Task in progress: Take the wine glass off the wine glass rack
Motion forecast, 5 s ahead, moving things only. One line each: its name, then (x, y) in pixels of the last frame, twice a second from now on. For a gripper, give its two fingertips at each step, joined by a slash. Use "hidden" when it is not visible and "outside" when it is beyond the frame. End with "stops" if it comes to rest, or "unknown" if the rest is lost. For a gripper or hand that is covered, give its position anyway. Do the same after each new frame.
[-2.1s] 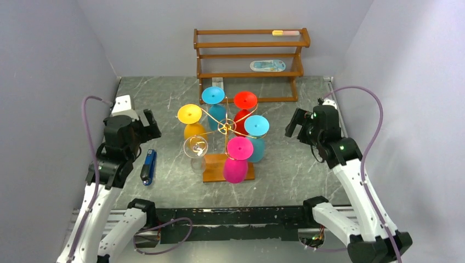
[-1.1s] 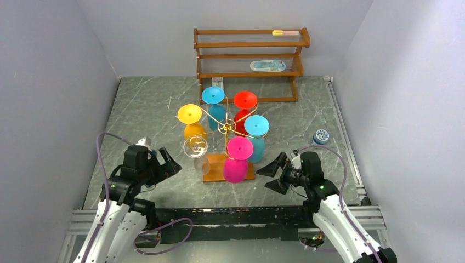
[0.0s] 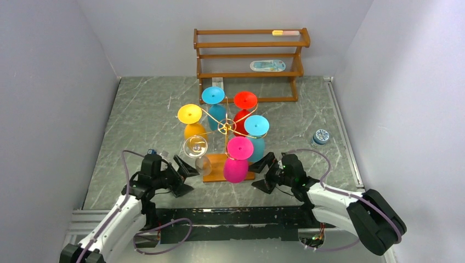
gold wire glass rack with wooden base: (227, 147) (227, 147) (226, 144) (226, 134) (227, 123) (227, 116) stops
pink wine glass: (238, 160) (238, 160) (238, 157) (238, 145) (239, 132) (238, 122) stops
clear wine glass: (198, 155) (199, 155) (199, 153) (200, 142) (202, 130) (203, 122) stops
yellow wine glass: (193, 124) (193, 124) (191, 123) (192, 113) (195, 102) (194, 95) stops
blue wine glass: (215, 108) (215, 108) (213, 107) (214, 98) (215, 87) (214, 81) stops
red wine glass: (244, 113) (244, 113) (242, 110) (243, 101) (243, 89) (242, 82) stops
blue wine glass: (255, 139) (255, 139) (254, 136) (254, 125) (254, 113) (253, 104) stops
robot's left gripper: (192, 188)/(201, 173) (203, 192)/(209, 176) (207, 183)/(211, 168) (209, 176)/(212, 163) (210, 160)/(213, 148) (210, 155)/(214, 142) (199, 162)/(206, 149) (185, 166)/(196, 154) (166, 146)/(184, 141) (159, 145)/(179, 143) (154, 146)/(175, 143)
robot's right gripper: (245, 168)/(252, 183) (244, 166)/(251, 181) (243, 165)/(249, 179) (239, 156)/(245, 170) (237, 145)/(242, 159) (241, 137)/(246, 150) (255, 133)/(263, 147) (275, 114)/(285, 125) (261, 108)/(266, 112) (243, 113)/(247, 116) (246, 107)/(248, 110)

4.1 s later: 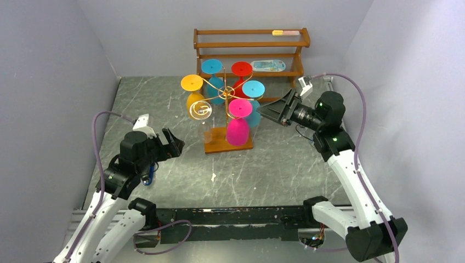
robot's left gripper: (163, 146)/(183, 142) (158, 144)/(178, 142) (152, 146)/(173, 143) stops
robot's right gripper: (257, 109)/(261, 112) (244, 111)/(248, 114) (246, 106)/(248, 109) (248, 107)/(248, 107) (248, 107)/(248, 107) (248, 103)/(248, 103) (244, 108)/(245, 109) (240, 112)/(240, 112) (243, 110)/(243, 111) (236, 116)/(236, 116) (235, 110)/(235, 110)

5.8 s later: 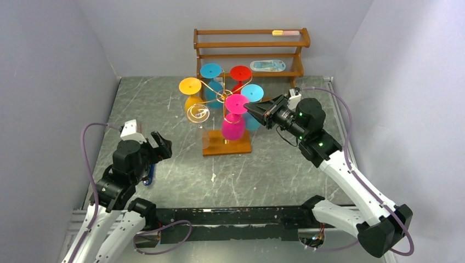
pink wine glass: (235, 118) (238, 118) (241, 124) (248, 144) (252, 157) (248, 158) (245, 158) (244, 159) (244, 162) (245, 164) (247, 166)
robot's left gripper: (149, 147)/(170, 142) (149, 147)/(170, 142) (149, 147)/(170, 142) (159, 148)/(178, 146) (189, 168)/(199, 171) (193, 176)/(201, 180) (208, 172)/(215, 176) (239, 180)/(244, 188) (240, 176)/(245, 181) (242, 173)/(244, 175) (247, 179)/(247, 179)
robot's right gripper: (245, 105)/(245, 105) (249, 107)/(249, 107) (254, 114)/(254, 114) (254, 138)/(254, 138) (258, 153)/(258, 153) (254, 159)/(254, 159) (251, 158)/(251, 158) (251, 159)/(251, 159) (252, 163)/(252, 163) (252, 166)/(252, 166) (253, 170)/(253, 168)

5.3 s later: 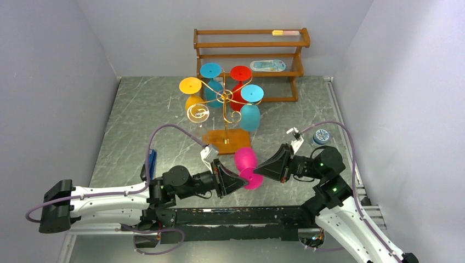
pink wine glass: (248, 168) (252, 165) (253, 165) (253, 166) (251, 168) (248, 171) (245, 173) (245, 174) stops
robot's left gripper: (248, 181)/(248, 181) (253, 181)/(257, 187) (255, 181)/(257, 186) (257, 183)/(257, 184) (249, 196)/(249, 197) (243, 208)/(243, 209) (238, 199)/(238, 200) (236, 197)/(236, 198) stops
robot's right gripper: (253, 170)/(253, 170) (260, 170)/(260, 169) (261, 169)/(261, 169) (258, 167)/(258, 167) (270, 152)/(275, 144) (261, 145)/(273, 143) (248, 154)/(256, 147) (246, 158)/(249, 154) (246, 159)/(247, 157) (247, 161)/(247, 160) (247, 166)/(247, 163)

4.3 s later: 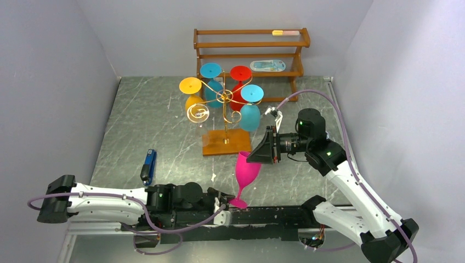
pink wine glass: (246, 177) (246, 177) (248, 179) (250, 178) (260, 166) (271, 154) (279, 139) (279, 126) (276, 118) (273, 115) (271, 113)
robot's left gripper: (235, 196)/(235, 196) (234, 197)/(234, 197) (234, 197)/(234, 197) (236, 196)/(236, 196) (235, 181)/(235, 201) (226, 174)/(233, 200) (212, 166)/(225, 188) (200, 162)/(216, 182) (194, 159)/(211, 177) stops
robot's right gripper: (246, 160)/(247, 159) (246, 164)/(247, 161) (246, 170)/(247, 166) (247, 170)/(247, 169) (248, 168)/(248, 167) (262, 148)/(263, 148) (279, 130)/(279, 130) (273, 115)/(274, 115) (270, 107)/(270, 107) (266, 104)/(269, 104) (265, 101)/(270, 101)

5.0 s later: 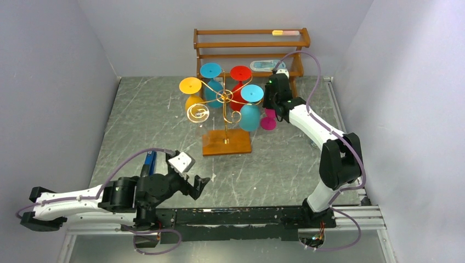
robot's left gripper: (192, 161)/(210, 177) (182, 157)/(200, 171) (182, 159)/(203, 171) (190, 161)/(210, 172) (169, 147)/(189, 150) (176, 125)/(201, 128) (172, 105)/(195, 105) (180, 106)/(196, 107) (187, 110)/(196, 110) (189, 110)/(194, 110) (190, 109)/(192, 109)
robot's right gripper: (265, 101)/(270, 101) (274, 93)/(279, 94) (286, 107)/(296, 111) (279, 115)/(287, 119) stops

